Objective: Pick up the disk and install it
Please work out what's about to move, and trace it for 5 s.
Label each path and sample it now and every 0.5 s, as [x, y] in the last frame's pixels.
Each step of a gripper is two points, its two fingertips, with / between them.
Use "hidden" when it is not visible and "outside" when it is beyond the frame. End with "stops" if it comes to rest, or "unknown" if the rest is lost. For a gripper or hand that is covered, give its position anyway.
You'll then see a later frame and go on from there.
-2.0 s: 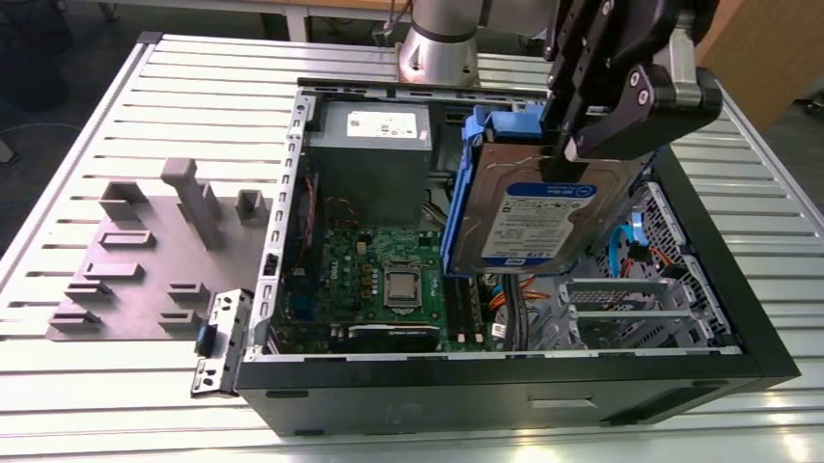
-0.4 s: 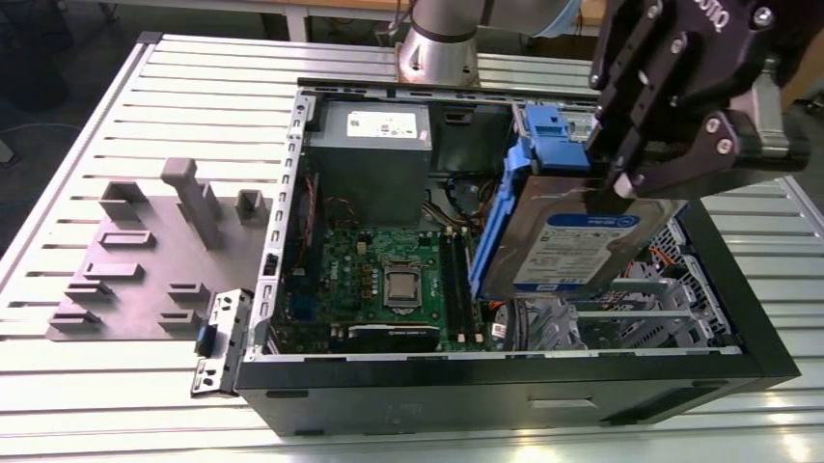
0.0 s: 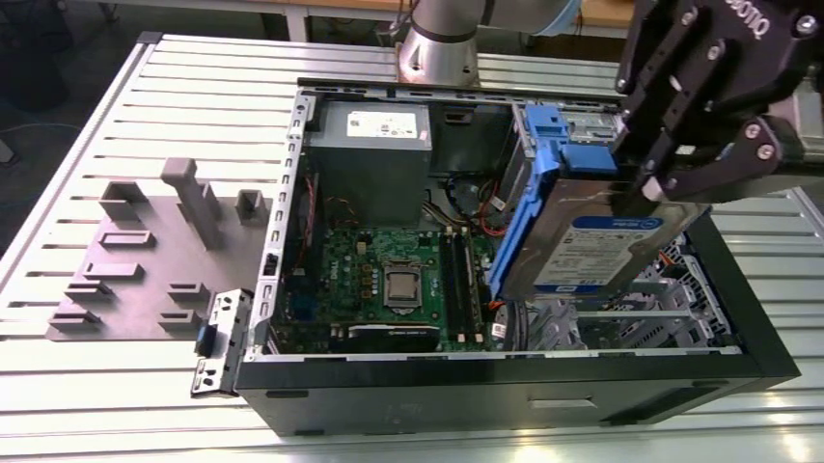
hard disk in blue caddy: [605, 223] [627, 225] [651, 228] [677, 230] [684, 233] [691, 237] [689, 238] [686, 238] [684, 238] [681, 240] [675, 246]
black two-finger gripper: [631, 215]/[623, 189] [658, 218]/[650, 192] [688, 220]/[678, 195] [720, 223]/[708, 198] [729, 227]/[718, 203] [739, 231]/[727, 208] [736, 233]/[725, 210] [733, 234]/[722, 211] [730, 234]/[718, 211] [726, 237]/[715, 213] [717, 243]/[707, 221]

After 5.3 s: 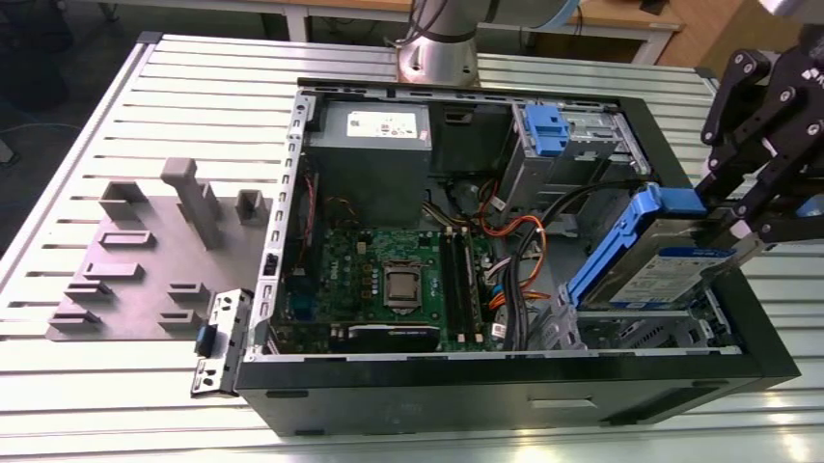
hard disk in blue caddy: [672, 250] [666, 256] [659, 262] [653, 268] [646, 274] [641, 279] [636, 284] [633, 286] [631, 289] [626, 293] [621, 299]
black two-finger gripper: [712, 247]/[702, 225] [702, 254]/[693, 233] [693, 262]/[684, 241] [683, 269]/[675, 249] [673, 277]/[666, 257] [666, 282]/[659, 263] [658, 287]/[651, 269] [655, 290]/[649, 272] [653, 293]/[646, 275] [652, 295]/[644, 273] [652, 297]/[642, 268]

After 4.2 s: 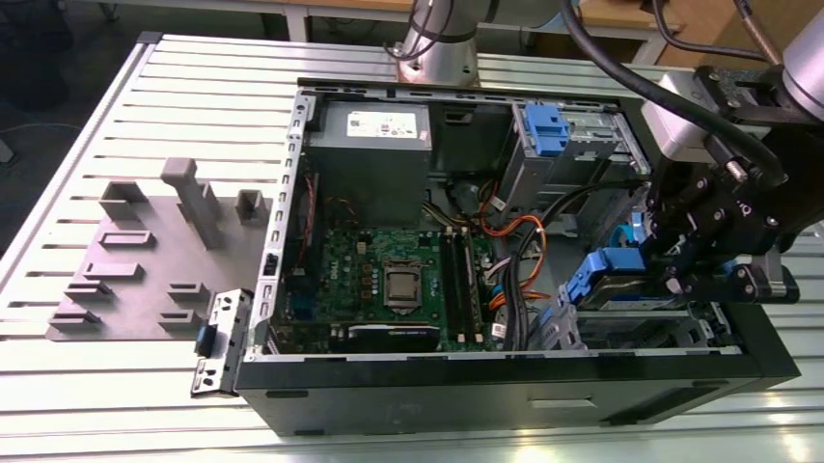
hard disk in blue caddy: [630, 289] [624, 295] [619, 301] [613, 307] [608, 313] stops
black two-finger gripper: [651, 295]/[645, 277] [652, 296]/[643, 271] [653, 297]/[641, 266] [653, 298]/[639, 260] [654, 300]/[637, 255] [651, 290]/[634, 247] [647, 280]/[631, 239] [649, 277]/[634, 237] [650, 277]/[635, 238] [647, 279]/[633, 241] [643, 273]/[633, 249]

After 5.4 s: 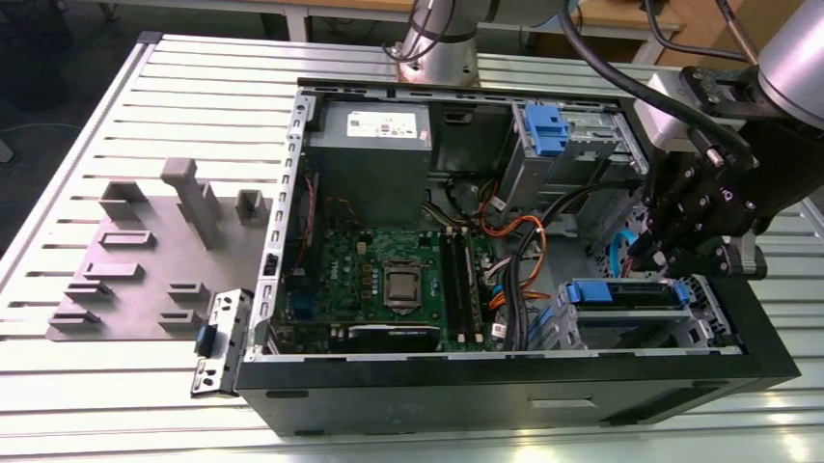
black two-finger gripper: [640, 268]/[635, 256] [639, 268]/[635, 258] [638, 268]/[635, 259] [637, 268]/[635, 261] [639, 270]/[636, 263] [643, 278]/[641, 272] [642, 286]/[640, 280] [639, 289]/[637, 283] stops

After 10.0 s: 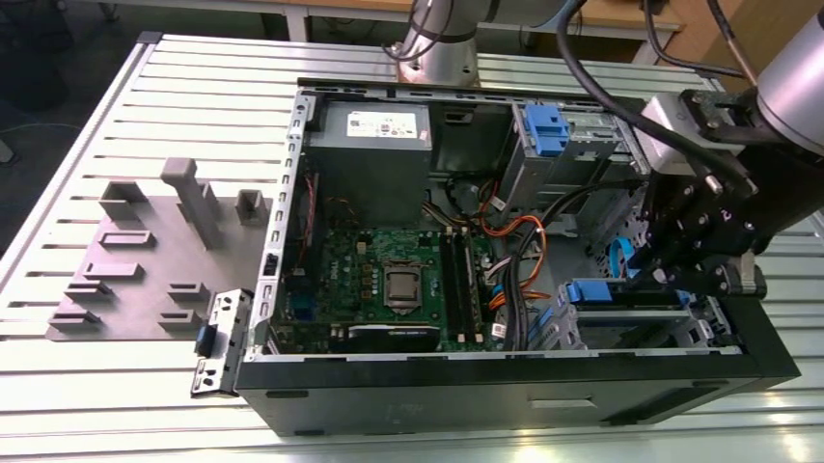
black two-finger gripper: [640, 286]/[637, 279] [644, 282]/[642, 276] [646, 281]/[643, 274] [647, 280]/[644, 274] [649, 280]/[646, 274] [655, 280]/[653, 274] [658, 280]/[656, 274] [659, 280]/[657, 274] [663, 280]/[660, 274] [667, 280]/[664, 274] [671, 280]/[668, 274]

